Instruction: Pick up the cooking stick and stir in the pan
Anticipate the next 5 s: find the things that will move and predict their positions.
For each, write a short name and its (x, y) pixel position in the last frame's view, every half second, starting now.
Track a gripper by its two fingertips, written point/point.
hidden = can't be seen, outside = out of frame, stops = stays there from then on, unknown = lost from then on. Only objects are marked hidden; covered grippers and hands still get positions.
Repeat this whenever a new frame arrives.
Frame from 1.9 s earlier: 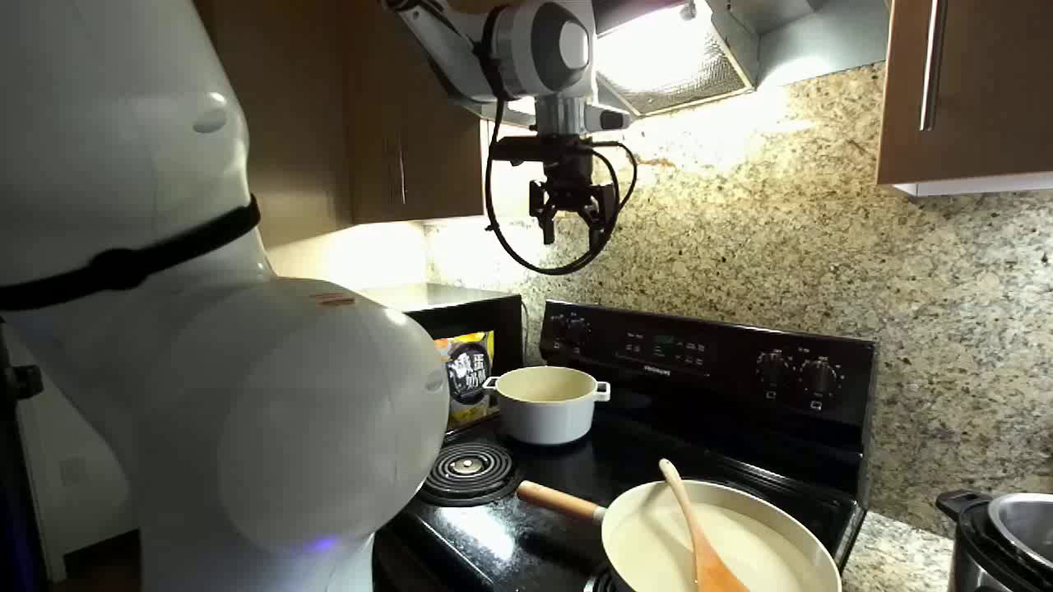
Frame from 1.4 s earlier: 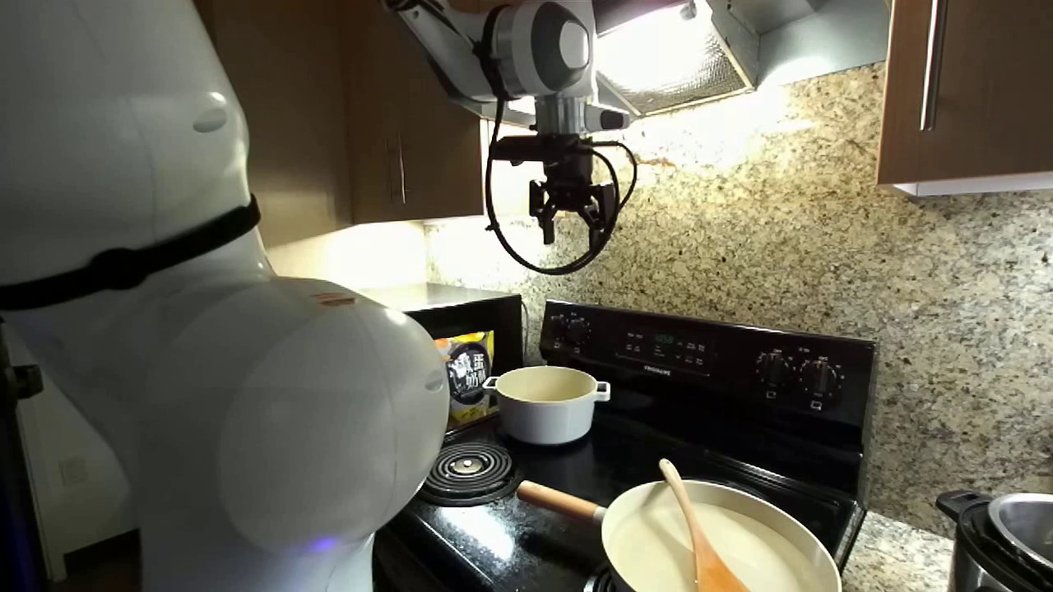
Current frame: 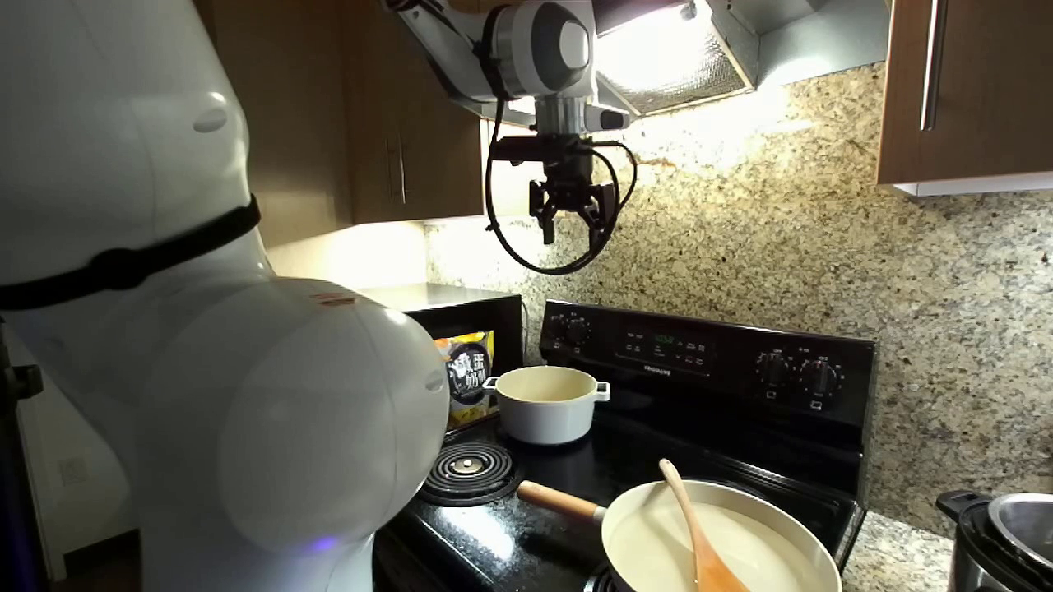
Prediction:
gripper: (594, 251)/(552, 244) (594, 251)/(553, 244) (609, 270)/(562, 268) (639, 329)/(585, 330) (640, 328)/(586, 328) (640, 328)/(586, 328) (649, 342)/(594, 340) (654, 351)/(599, 348) (658, 352)/(603, 351) (689, 377)/(636, 381) (710, 413)/(659, 419)

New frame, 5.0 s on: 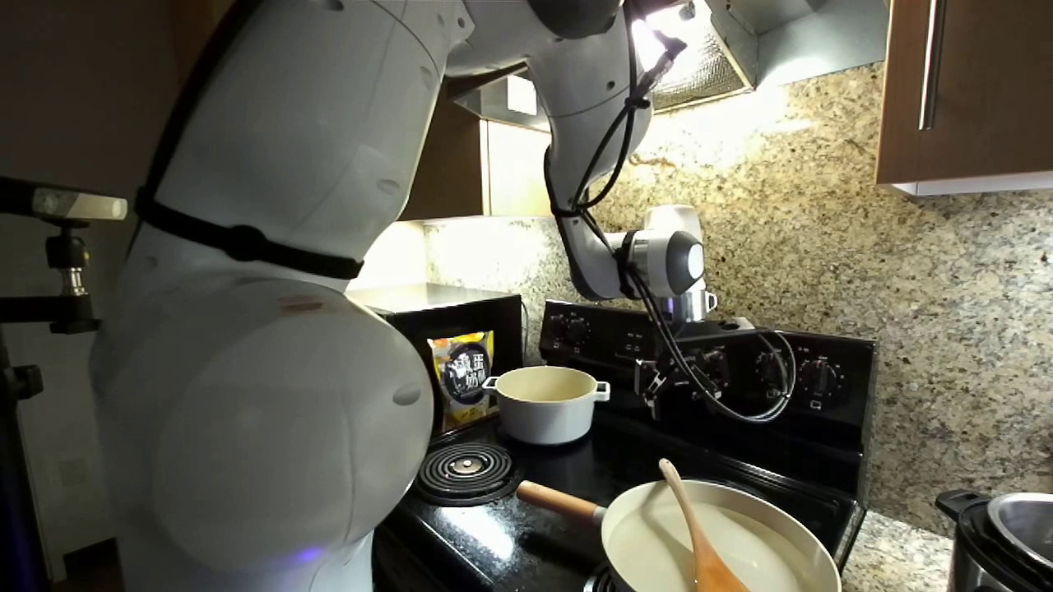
gripper: (710, 413)/(659, 419) (706, 409)/(656, 415) (682, 409)/(636, 415) (685, 453)/(639, 456) (695, 465)/(649, 466) (698, 466)/(651, 467) (701, 472)/(653, 472) (709, 484)/(659, 481) (714, 466)/(665, 465) (699, 463)/(659, 462) (702, 469)/(656, 466)

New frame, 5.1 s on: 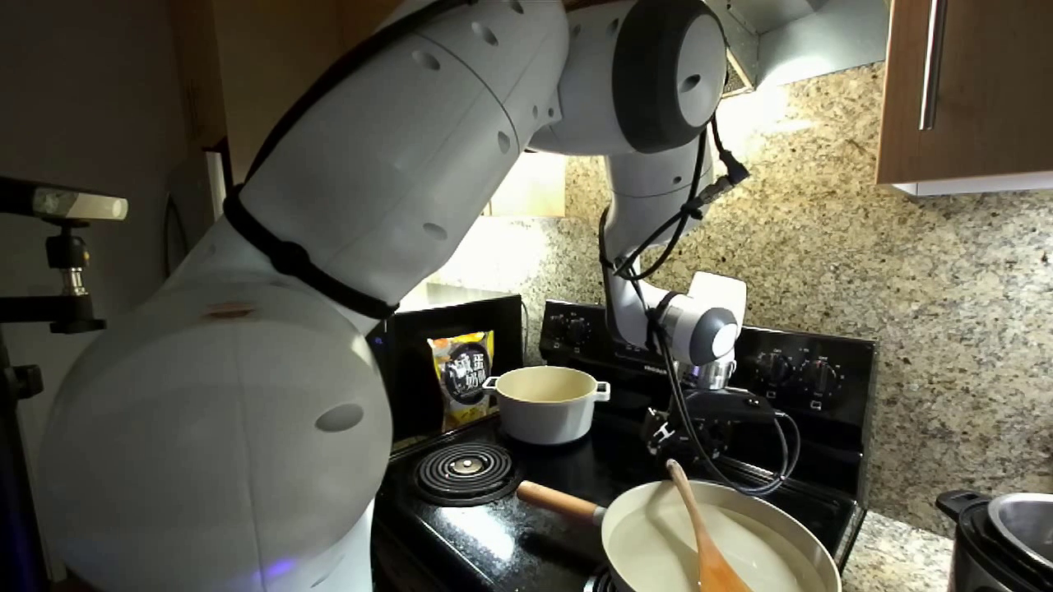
wooden spatula: (708, 551) (711, 551) (712, 551) (714, 551) (714, 551) (714, 551) (715, 551) (716, 550) (714, 545) (700, 535) (689, 520)
gripper: (703, 468)/(656, 466) (700, 478)/(666, 475) (685, 482)/(674, 481) (679, 476)/(673, 475) (699, 469)/(670, 468) (710, 468)/(663, 466) (712, 472)/(666, 470) (700, 477)/(677, 476) (690, 469)/(678, 469) (675, 445)/(662, 446) (665, 425)/(653, 426)

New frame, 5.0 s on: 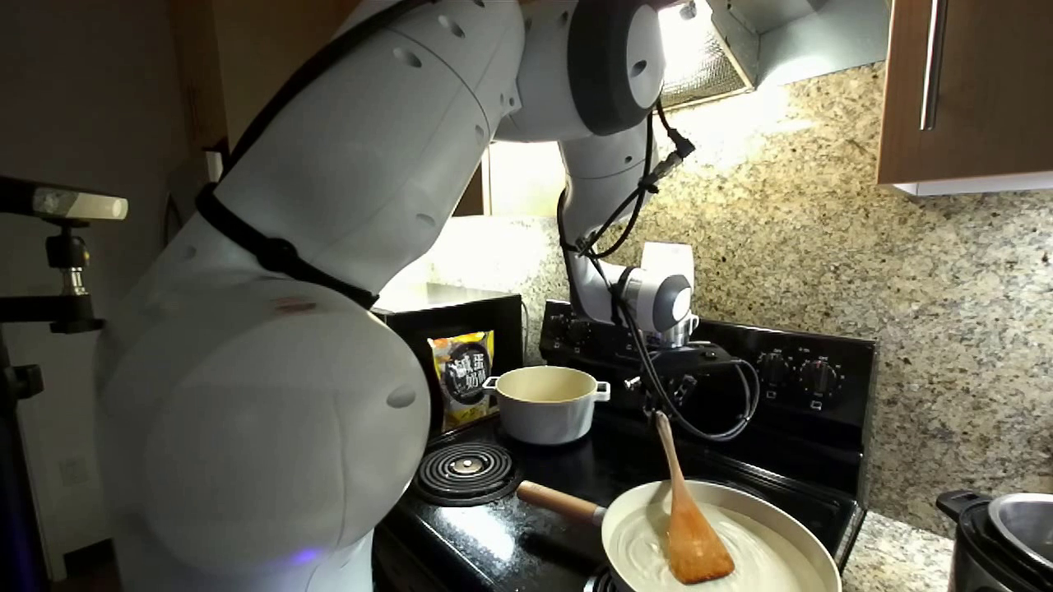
wooden spatula: (689, 520) (725, 514) (745, 528) (720, 533) (701, 525) (713, 507) (735, 506) (734, 511) (729, 512) (725, 513) (711, 514)
gripper: (665, 425)/(653, 426) (693, 414)/(682, 416) (707, 426)/(696, 428) (684, 453)/(672, 453) (659, 439)/(648, 440) (661, 422)/(651, 424) (685, 423)/(675, 426) (679, 433)/(668, 436) (668, 436)/(657, 439) (673, 415)/(662, 418) (659, 397)/(648, 402)

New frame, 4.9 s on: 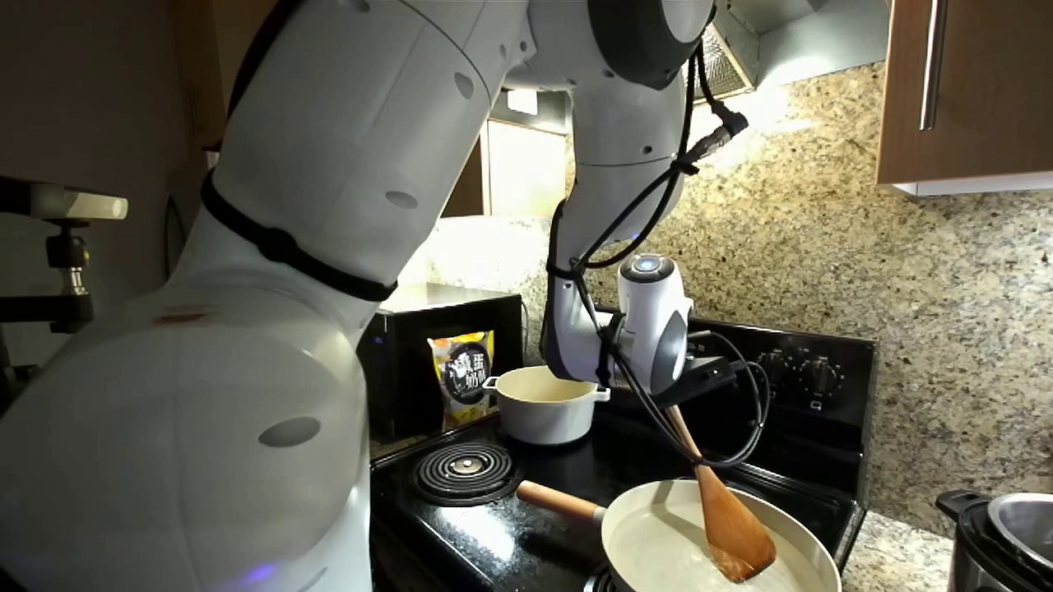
wooden spatula: (722, 513) (686, 516) (668, 529) (656, 549) (653, 548) (653, 538) (675, 549) (680, 549) (685, 549) (693, 550) (701, 551)
gripper: (669, 396)/(658, 400) (629, 406)/(619, 410) (606, 421)/(595, 425) (601, 448)/(590, 450) (610, 444)/(599, 446) (616, 433)/(604, 436) (612, 418)/(600, 422) (601, 425)/(594, 428) (603, 428)/(573, 436) (692, 428)/(638, 433) (708, 424)/(654, 429)

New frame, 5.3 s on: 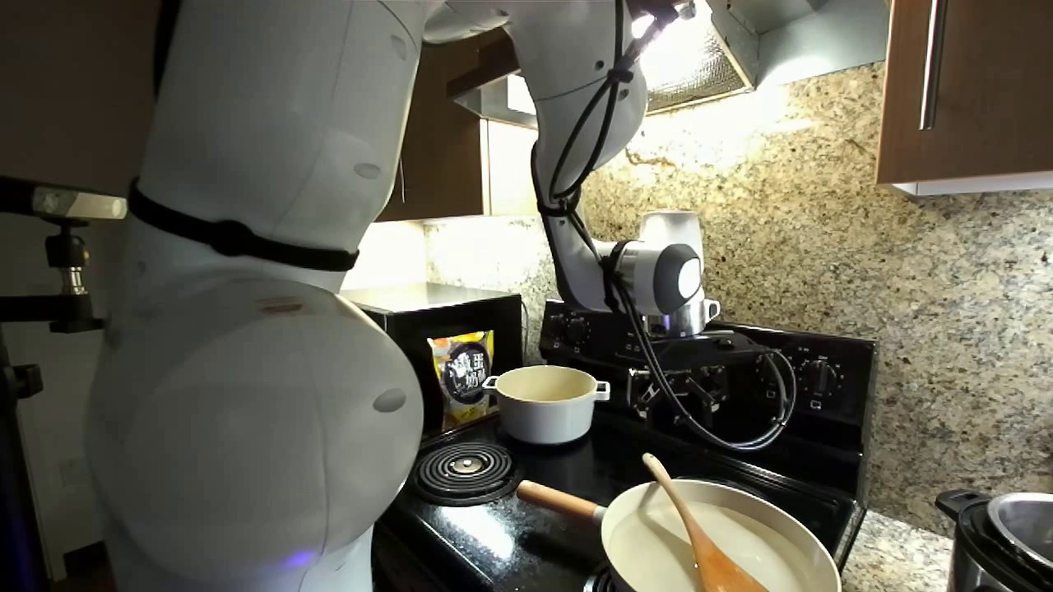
wooden spatula: (706, 551) (708, 551) (718, 551) (721, 551) (725, 552) (728, 552) (731, 548) (734, 541) (726, 531) (698, 521) (675, 516)
gripper: (705, 425)/(652, 429) (680, 431)/(631, 433) (683, 447)/(636, 449) (678, 456)/(632, 457) (672, 462)/(631, 463) (661, 471)/(643, 471) (661, 470)/(649, 471) (664, 453)/(652, 454) (650, 434)/(639, 437) (624, 419)/(613, 422) (601, 429)/(590, 431)

